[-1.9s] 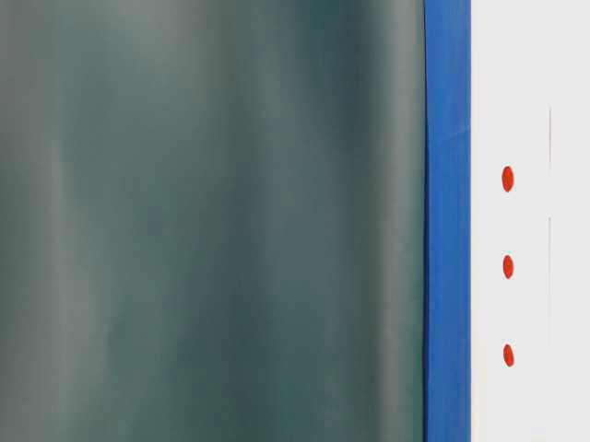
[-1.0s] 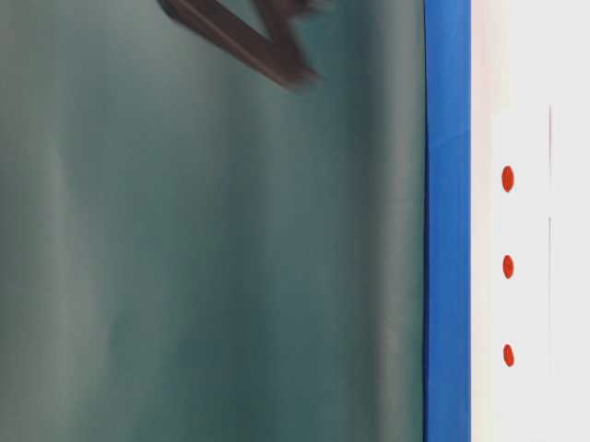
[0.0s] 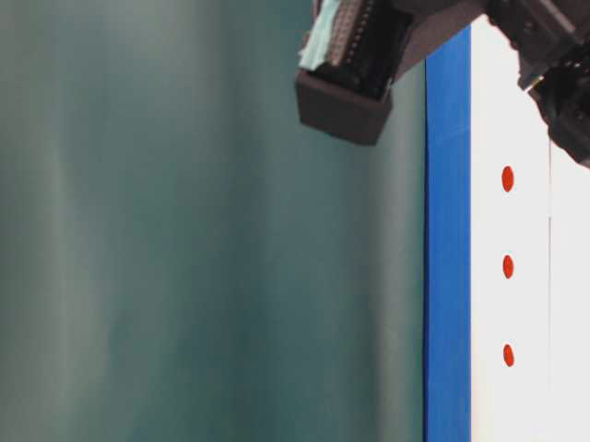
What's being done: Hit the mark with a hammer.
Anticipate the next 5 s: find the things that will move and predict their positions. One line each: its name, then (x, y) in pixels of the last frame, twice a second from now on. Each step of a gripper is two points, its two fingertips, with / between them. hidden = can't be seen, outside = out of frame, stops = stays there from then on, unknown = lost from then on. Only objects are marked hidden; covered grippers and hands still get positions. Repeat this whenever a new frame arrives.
wooden mallet: hidden hidden hidden (371, 355) (335, 334) (299, 313) (270, 312) (244, 318) (220, 322) stops
robot's left gripper: outside outside outside outside outside outside outside outside outside outside (197, 402)/(150, 429)
robot's right gripper: outside outside outside (371, 212)/(372, 215) (339, 235)/(338, 232) (314, 235)/(311, 233) (260, 252)/(247, 253) (233, 260)/(218, 260) (231, 260)/(215, 260) stops

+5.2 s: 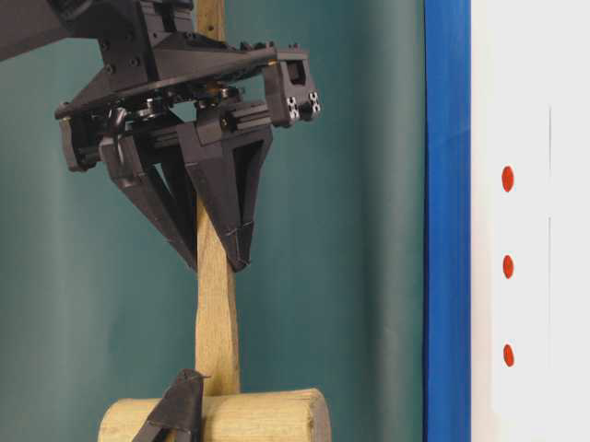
wooden mallet: (217, 327) (234, 327) (250, 327) (257, 329) (262, 329) (263, 327) (269, 324) (279, 308) (280, 296) (277, 284) (372, 268)
robot's left gripper: (190, 409)/(163, 424) (191, 409)/(166, 426) (208, 412)/(204, 431) (212, 414)/(219, 437) (206, 419)/outside (205, 419)/outside (194, 411)/outside outside outside outside outside
robot's right gripper: (225, 264)/(210, 265) (248, 265)/(200, 268) (233, 248)/(182, 251) (276, 248)/(243, 247) (308, 248)/(299, 247) (311, 245)/(308, 245) (311, 244)/(309, 244) (315, 218)/(313, 218) (322, 211)/(320, 211) (314, 208)/(312, 207) (441, 194)/(437, 193)

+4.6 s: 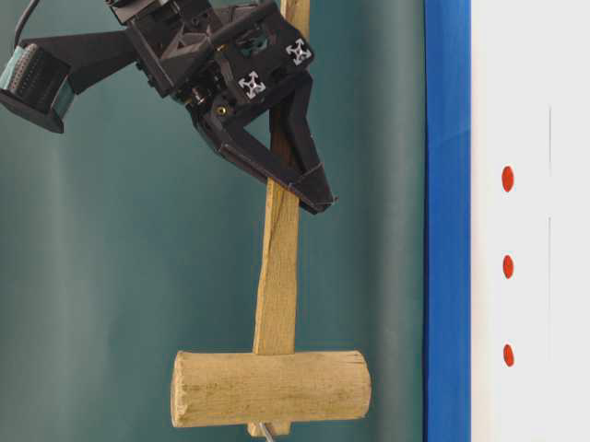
wooden mallet: (277, 284) (390, 266) (323, 223) (348, 187) (397, 172) (304, 143) (353, 93) (352, 102) (290, 147) (294, 236) (295, 301)
robot's right gripper: (314, 208)/(313, 207) (468, 190)/(465, 189) (356, 171)/(355, 171) (324, 111)/(322, 111) (504, 86)/(501, 86) (317, 46)/(316, 47) (396, 6)/(394, 7) outside (331, 27)/(330, 29) (338, 169)/(337, 169) (336, 227)/(334, 226)

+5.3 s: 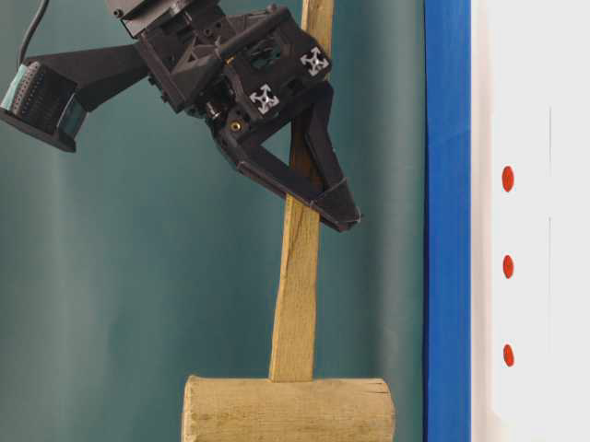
wooden mallet: (295, 302) (295, 302) (296, 302) (296, 302) (298, 304) (300, 308) (304, 314) (307, 318) (308, 318) (298, 327) (319, 322)
robot's left gripper: outside (239, 440)/outside (260, 376)/(276, 397) (264, 380)/(273, 392) (267, 382)/(276, 393) (279, 385)/(284, 396) (272, 410)/(222, 405) (298, 429)/(237, 416) (298, 430)/(236, 418) (281, 438)/(218, 426) outside/(189, 431)
robot's right gripper: (337, 227)/(335, 226) (337, 227)/(335, 226) (335, 227)/(334, 226) (338, 226)/(337, 225) (343, 225)/(338, 222) (326, 228)/(310, 219) (318, 228)/(290, 226) (329, 228)/(295, 228) (351, 237)/(341, 238) stops

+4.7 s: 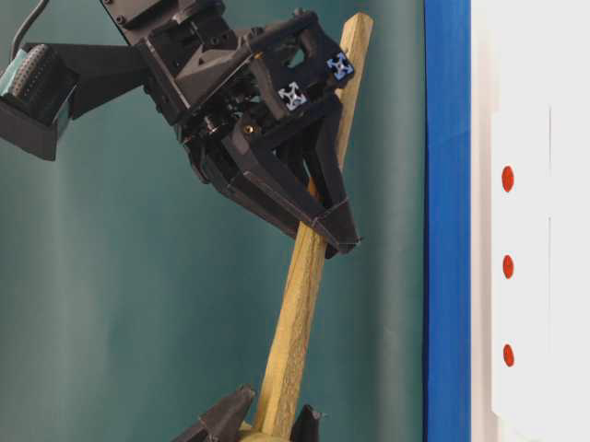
wooden mallet: (290, 333) (339, 315) (365, 293) (360, 295) (411, 335) (489, 355) hidden hidden hidden hidden hidden
robot's left gripper: outside/(220, 436) outside/(202, 440) outside outside outside outside outside outside outside outside outside
robot's right gripper: (348, 241)/(341, 241) (356, 234)/(349, 234) (357, 161)/(351, 163) (358, 148)/(354, 150) (419, 157)/(416, 161) (557, 160)/(547, 163) outside outside outside outside/(528, 186) (316, 119)/(309, 150)

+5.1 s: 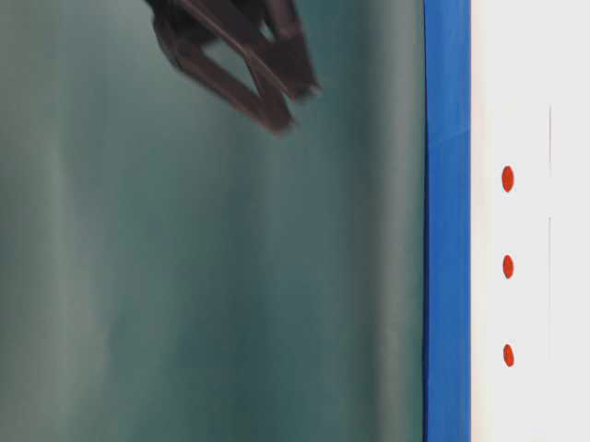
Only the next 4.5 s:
robot's right gripper: (298, 92)/(294, 122) outside outside outside stops

